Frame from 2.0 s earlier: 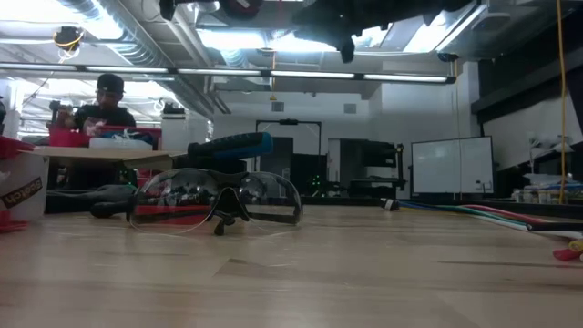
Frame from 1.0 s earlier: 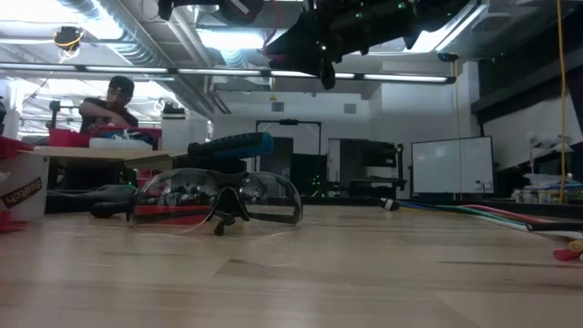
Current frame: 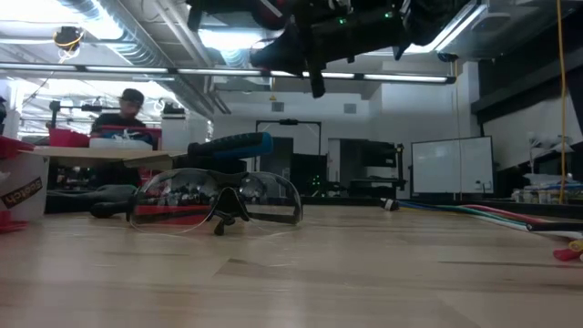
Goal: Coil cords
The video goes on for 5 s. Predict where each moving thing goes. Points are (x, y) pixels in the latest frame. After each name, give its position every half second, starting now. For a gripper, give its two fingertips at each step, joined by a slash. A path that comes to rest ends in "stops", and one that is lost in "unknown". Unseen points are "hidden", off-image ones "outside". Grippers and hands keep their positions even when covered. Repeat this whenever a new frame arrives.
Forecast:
black spool of red wire: (271, 10) (290, 13) (290, 20) (282, 20) (278, 23) (278, 32) (269, 53) (251, 56) (233, 46) (230, 43) (229, 39)
robot's left gripper: (254, 5)/(254, 5) (275, 26)/(275, 26) (270, 18)/(270, 18) (264, 9)/(264, 9) (262, 12)/(262, 12) (265, 19)/(265, 19) (257, 40)/(257, 40) (240, 42)/(240, 42) (221, 30)/(221, 30) (220, 28)/(220, 28) (217, 23)/(217, 23)
robot's right gripper: (252, 65)/(252, 65) (253, 51)/(254, 51) (254, 58)/(254, 59) (256, 66)/(256, 66) (253, 63)/(253, 63) (249, 38)/(249, 38) (249, 27)/(249, 27) (250, 29)/(250, 29) (253, 32)/(253, 33) stops

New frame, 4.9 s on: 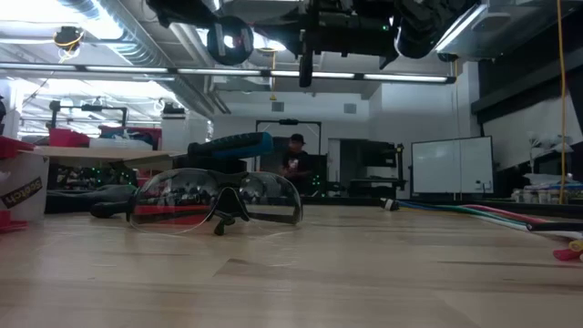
black spool of red wire: (230, 41) (226, 34) (221, 30) (216, 27) (214, 26) (211, 25) (208, 21) (218, 3) (219, 8) (221, 4) (221, 4)
robot's left gripper: (219, 26)/(219, 26) (214, 18)/(214, 18) (212, 19)/(212, 19) (205, 15)/(205, 15) (203, 16)/(203, 16) (200, 16)/(200, 16) (199, 8)/(199, 8) outside outside outside outside
robot's right gripper: (256, 30)/(256, 31) (257, 29)/(257, 32) (257, 32)/(257, 37) (257, 55)/(258, 60) (258, 58)/(258, 62) (258, 64)/(259, 68) (256, 37)/(256, 41) (253, 20)/(252, 24) (251, 11)/(250, 16) (250, 13)/(250, 18) (249, 17)/(249, 22)

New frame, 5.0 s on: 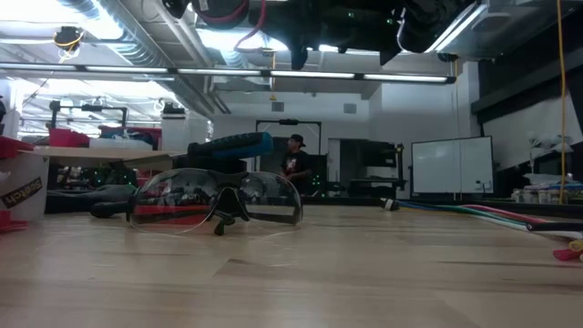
black spool of red wire: (221, 4) (220, 5) (224, 1) (228, 0) (232, 0) (233, 0) (234, 2) (240, 16) (246, 29) (252, 41) (257, 52)
robot's left gripper: outside outside outside outside outside outside outside (198, 21)/(196, 13) (231, 108)/(239, 97) (244, 113)/(251, 107) (267, 90)/(276, 82)
robot's right gripper: (249, 17)/(249, 22) (249, 10)/(248, 29) outside/(244, 15) outside/(245, 12) outside/(245, 5) outside (246, 5)/(246, 5) (258, 19)/(258, 20) (252, 33)/(252, 33) (263, 62)/(263, 62) (270, 62)/(270, 62)

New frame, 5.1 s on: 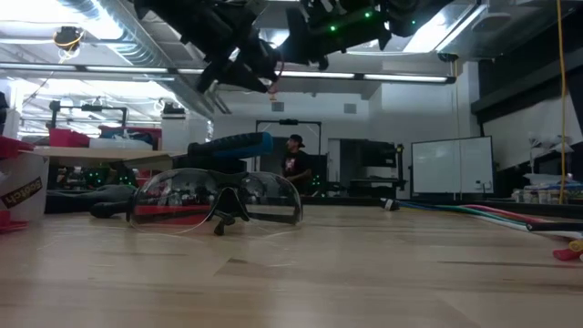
black spool of red wire: (258, 55) (257, 53) (257, 40) (262, 39) (265, 58) (266, 75) (255, 85) (247, 79) (245, 75) (243, 71) (242, 66)
robot's left gripper: (268, 90)/(276, 81) (264, 91)/(273, 83) (262, 93)/(271, 85) (250, 104)/(251, 104) (235, 106)/(235, 106) (230, 81)/(230, 81) (241, 72)/(241, 72) (248, 67)/(248, 67) (255, 72)/(255, 71) (258, 70)/(262, 66) (248, 63)/(249, 61)
robot's right gripper: (270, 58)/(270, 58) (268, 53)/(268, 53) (268, 40)/(268, 40) (273, 40)/(273, 40) (276, 58)/(277, 58) (279, 71)/(279, 71) (266, 84)/(266, 84) (257, 81)/(257, 81) (256, 77)/(256, 77) (254, 69)/(254, 69) (254, 71)/(254, 71)

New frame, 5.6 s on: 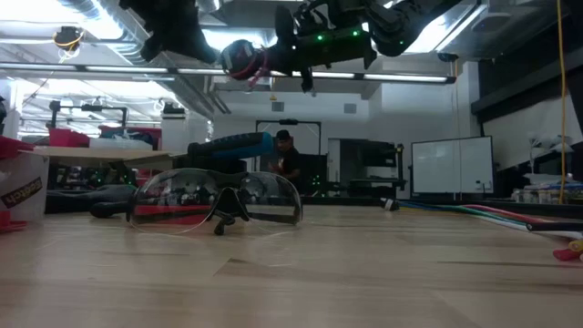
black spool of red wire: (240, 60) (241, 55) (241, 50) (241, 47) (241, 41) (241, 34) (242, 33) (242, 32) (242, 38) (240, 52) (241, 66)
robot's left gripper: (214, 61)/(215, 60) (210, 85)/(219, 76) (231, 81)/(243, 67) (243, 79)/(255, 65) (247, 82)/(248, 80) (237, 89)/(238, 89) (215, 101)/(215, 101) (191, 83)/(191, 83) (183, 68)/(183, 68) (186, 66)/(186, 66) (203, 75)/(203, 75)
robot's right gripper: (254, 62)/(254, 62) (252, 56)/(252, 56) (253, 54)/(253, 54) (253, 50)/(253, 50) (253, 47)/(253, 47) (254, 37)/(254, 37) (257, 40)/(258, 40) (256, 33)/(256, 33) (255, 41)/(255, 41) (255, 61)/(255, 61) (258, 69)/(258, 69)

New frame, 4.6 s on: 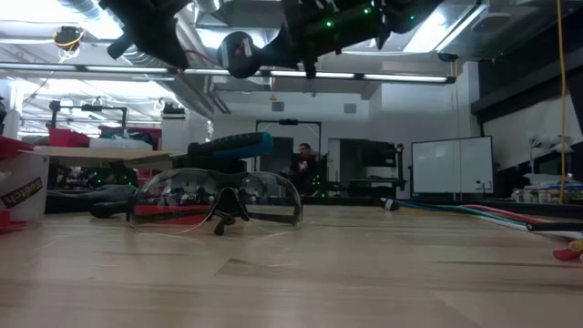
black spool of red wire: (240, 55) (241, 69) (243, 84) (244, 94) (244, 87) (248, 81) (246, 70) (244, 59) (240, 42) (239, 28) (239, 21)
robot's left gripper: (187, 67)/(187, 67) (208, 73)/(208, 73) (230, 61)/(230, 61) (236, 65)/(236, 65) (251, 61)/(251, 61) (255, 59)/(255, 59) (265, 61)/(265, 61) (259, 70)/(259, 70) (254, 67)/(254, 67) (248, 58)/(248, 58) (235, 54)/(235, 54)
robot's right gripper: (254, 61)/(254, 61) (261, 73)/(261, 73) (261, 81)/(262, 81) (259, 97)/(259, 97) (258, 88)/(258, 88) (264, 85)/(264, 85) (258, 73)/(258, 73) (256, 65)/(256, 65) (253, 49)/(253, 49) (252, 39)/(252, 39) (251, 33)/(251, 33)

